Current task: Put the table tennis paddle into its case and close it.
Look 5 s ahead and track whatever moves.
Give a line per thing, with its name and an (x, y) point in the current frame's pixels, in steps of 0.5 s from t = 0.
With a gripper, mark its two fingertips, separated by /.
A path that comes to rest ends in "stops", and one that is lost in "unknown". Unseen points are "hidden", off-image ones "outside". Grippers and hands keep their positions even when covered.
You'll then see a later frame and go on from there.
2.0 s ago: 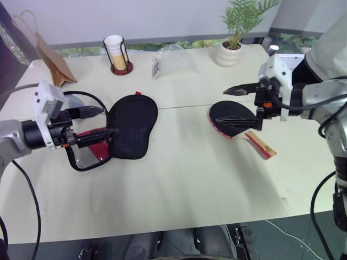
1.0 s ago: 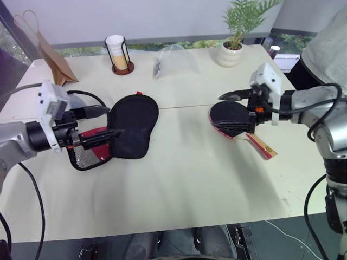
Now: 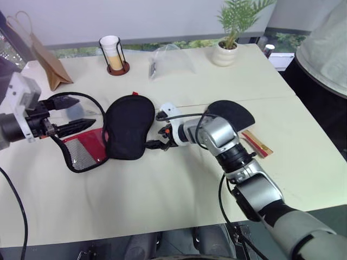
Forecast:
table tennis paddle: (235, 123) (226, 121) (220, 121) (227, 123) (224, 122) (229, 124) (230, 123) (230, 123) (208, 117) (183, 123) (175, 130)
black and red paddle case: (102, 130) (94, 134) (87, 136) (95, 136) (138, 157) (151, 154) stops
blue plush zipper charm: (72, 110) (64, 114) (57, 117) (67, 113) (102, 131) (113, 130) stops
left gripper: (80, 100)/(97, 120) (79, 102)/(96, 123) (71, 105)/(90, 126) (75, 106)/(94, 126) (94, 109)/(110, 129) (97, 110)/(112, 131) (110, 108)/(124, 128) (117, 104)/(129, 123) (121, 108)/(131, 130) (125, 112)/(133, 135) (124, 116)/(133, 139)
right gripper: (158, 132)/(143, 145) (142, 132)/(132, 145) (129, 142)/(122, 153) (133, 138)/(132, 144) (187, 152)/(185, 155) (198, 144)/(195, 150) (247, 116)/(233, 135) (249, 135)/(237, 145) (227, 130)/(219, 137) (202, 136)/(197, 141) (193, 143)/(188, 148)

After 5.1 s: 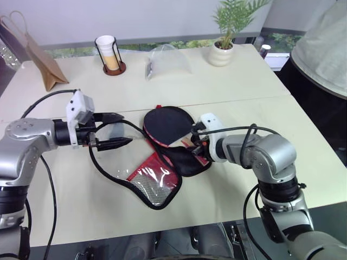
table tennis paddle: (173, 131) (173, 134) (171, 134) (174, 134) (174, 134) (174, 134) (174, 134) (174, 134) (172, 138) (173, 146) (173, 155)
black and red paddle case: (152, 154) (152, 154) (151, 154) (155, 153) (163, 148) (172, 144) (177, 141) (176, 142) (174, 145) (176, 154) (175, 163)
left gripper: (124, 117)/(133, 140) (111, 118)/(121, 140) (66, 116)/(79, 137) (87, 140)/(97, 161) (121, 130)/(129, 151) (154, 120)/(162, 141) (168, 101)/(176, 124) (145, 97)/(157, 119) (143, 98)/(156, 120) (144, 102)/(158, 123) (145, 106)/(160, 126)
right gripper: (191, 144)/(186, 149) (199, 125)/(183, 139) (203, 103)/(191, 123) (206, 103)/(194, 123) (211, 111)/(199, 129) (216, 120)/(203, 134) (209, 131)/(199, 142) (190, 144)/(189, 148) (187, 153)/(186, 157) (189, 163)/(188, 166) (187, 175)/(187, 178)

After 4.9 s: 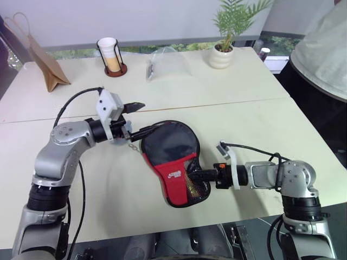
table tennis paddle: (173, 154) (173, 158) (175, 159) (174, 160) (173, 160) (172, 160) (172, 160) (172, 161) (173, 162) (173, 163) (175, 164)
black and red paddle case: (175, 162) (173, 166) (175, 168) (174, 169) (173, 170) (172, 170) (172, 170) (172, 170) (173, 171) (173, 172) (175, 173)
blue plush zipper charm: (119, 132) (119, 132) (123, 132) (122, 132) (120, 132) (119, 132) (124, 128) (133, 117) (155, 105) (192, 102) (212, 111)
left gripper: (145, 105)/(160, 126) (143, 108)/(156, 129) (143, 109)/(155, 131) (131, 106)/(144, 129) (118, 110)/(131, 133) (108, 119)/(121, 141) (116, 120)/(126, 137) (130, 112)/(136, 120) (155, 100)/(159, 104) (192, 98)/(196, 102) (206, 104)/(211, 109)
right gripper: (188, 173)/(188, 177) (185, 180)/(185, 184) (195, 183)/(193, 186) (185, 142)/(179, 159) (164, 134)/(159, 154) (161, 139)/(157, 160) (161, 139)/(157, 160) (162, 139)/(157, 161) (163, 142)/(157, 164) (163, 147)/(158, 171) (165, 147)/(159, 170)

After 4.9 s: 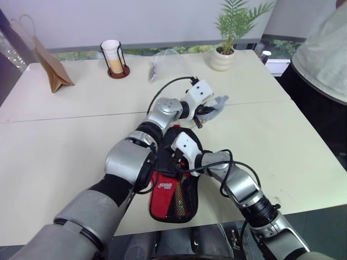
blue plush zipper charm: (212, 108) (213, 120) (213, 132) (213, 132) (213, 130) (212, 128) (212, 130) (218, 141) (224, 164) (225, 182) (225, 193)
left gripper: (211, 105)/(215, 109) (189, 100)/(194, 111) (166, 95)/(172, 113) (175, 132)/(178, 151) (183, 140)/(185, 160) (185, 140)/(186, 161) (185, 140)/(187, 161) (185, 140)/(187, 161) (186, 141)/(187, 161) stops
right gripper: (164, 148)/(158, 171) (169, 145)/(163, 167) (175, 142)/(169, 164) (210, 115)/(200, 136) (217, 119)/(209, 140) (215, 121)/(208, 138) (215, 128)/(211, 136) (223, 142)/(220, 147) (231, 166)/(229, 171) (232, 184)/(230, 190) (232, 196)/(230, 202)

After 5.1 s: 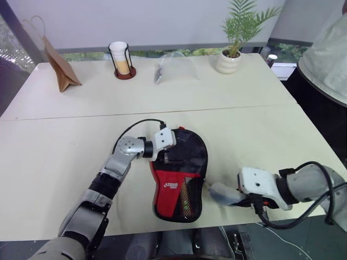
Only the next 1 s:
blue plush zipper charm: (225, 194) (229, 212) (232, 225)
right gripper: (233, 198)/(230, 204) (237, 212)/(236, 219) (240, 223)/(241, 232)

